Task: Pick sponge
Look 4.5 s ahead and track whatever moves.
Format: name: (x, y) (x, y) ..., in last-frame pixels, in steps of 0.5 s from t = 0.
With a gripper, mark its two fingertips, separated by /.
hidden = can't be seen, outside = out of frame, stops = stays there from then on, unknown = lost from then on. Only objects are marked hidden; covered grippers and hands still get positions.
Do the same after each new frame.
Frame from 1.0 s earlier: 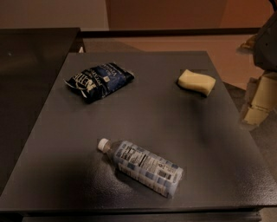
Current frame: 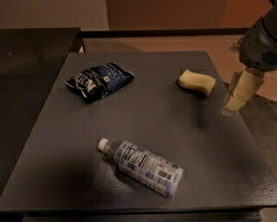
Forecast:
yellow sponge: (197, 82) (197, 82) (197, 82) (197, 82) (197, 82) (197, 82) (195, 83) (194, 82) (194, 78) (192, 64)
robot gripper: (226, 113)/(231, 49) (219, 104)/(229, 51) (212, 99)/(226, 57) (207, 98)/(224, 60) (203, 97)/(222, 64) (198, 96)/(214, 67) (196, 93)/(206, 72) (195, 88)/(201, 74) (195, 83)/(201, 70) (195, 69)/(200, 56)

